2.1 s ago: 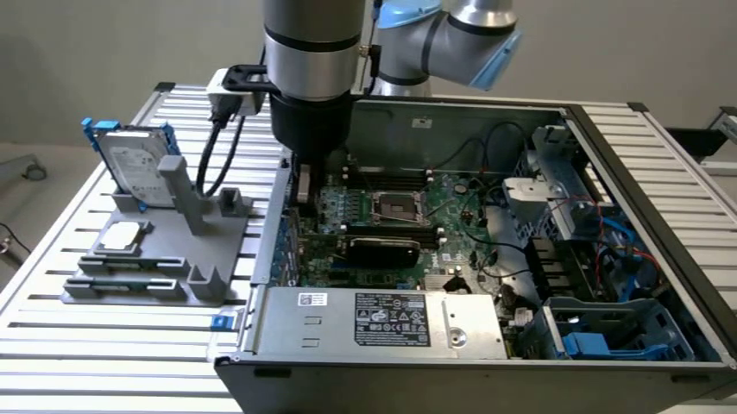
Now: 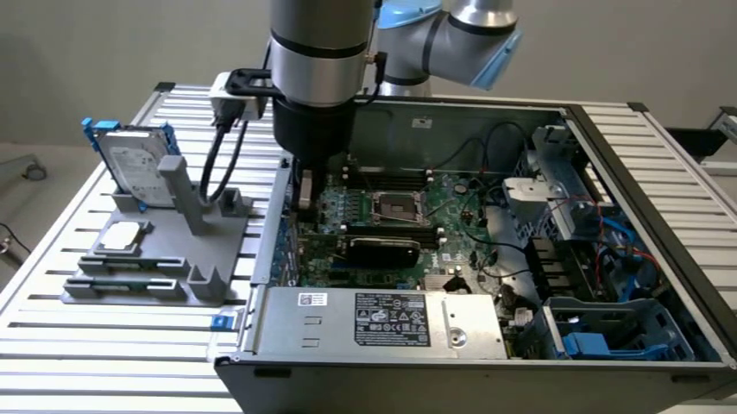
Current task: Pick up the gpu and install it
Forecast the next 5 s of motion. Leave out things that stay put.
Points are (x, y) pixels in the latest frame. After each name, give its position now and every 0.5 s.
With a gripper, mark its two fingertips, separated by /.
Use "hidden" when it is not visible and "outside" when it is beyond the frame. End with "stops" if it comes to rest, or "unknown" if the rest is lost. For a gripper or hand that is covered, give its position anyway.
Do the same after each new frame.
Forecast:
gripper: (309, 219)/(309, 220) (307, 220)/(307, 220) (305, 220)/(305, 220) (304, 219)/(304, 220) (303, 219)/(303, 219) (303, 219)/(303, 220) (303, 221)/(303, 221) (303, 221)/(303, 222) (309, 220)/(309, 220) (319, 218)/(319, 219) (330, 217)/(330, 218)

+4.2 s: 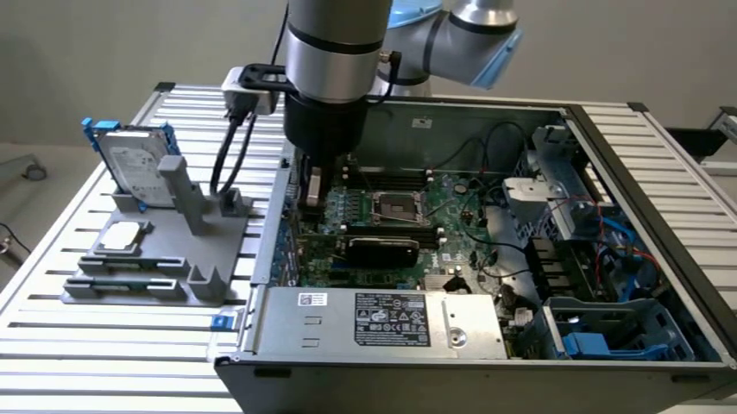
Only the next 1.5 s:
gripper: (313, 219)/(312, 220) (324, 218)/(324, 218) (334, 217)/(334, 218) (349, 218)/(349, 218)

